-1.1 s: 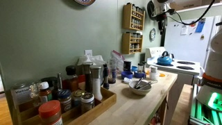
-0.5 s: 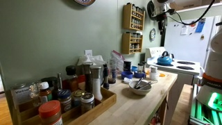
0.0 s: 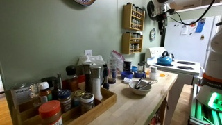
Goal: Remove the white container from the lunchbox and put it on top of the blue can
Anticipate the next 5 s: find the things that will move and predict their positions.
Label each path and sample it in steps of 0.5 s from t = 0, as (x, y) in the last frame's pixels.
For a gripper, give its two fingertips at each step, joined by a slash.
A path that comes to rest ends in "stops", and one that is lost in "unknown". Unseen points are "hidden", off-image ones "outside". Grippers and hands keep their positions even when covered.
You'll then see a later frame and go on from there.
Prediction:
gripper: (164, 33)/(162, 34) (164, 33)/(162, 34) (168, 38)/(164, 39) (165, 49)/(159, 52) (161, 54)/(155, 58) (162, 56)/(156, 59) (164, 62)/(158, 64) (159, 64)/(153, 64) (155, 65)/(149, 66) (155, 67)/(151, 70) (155, 68)/(152, 70)

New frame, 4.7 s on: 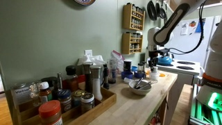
white cylindrical container: (154, 73) (155, 67) (148, 58) (142, 57) (133, 56) (130, 49) (130, 50) (130, 52) (129, 54) stops
gripper: (155, 69)/(152, 71) (156, 64)/(153, 66) (149, 53)/(147, 54) (147, 53)/(144, 54) (134, 53)/(131, 54) (130, 46)/(128, 46) (131, 46)/(129, 48) (130, 51)/(129, 52) (128, 51)/(126, 52) (129, 51)/(127, 52) (128, 47)/(125, 48)

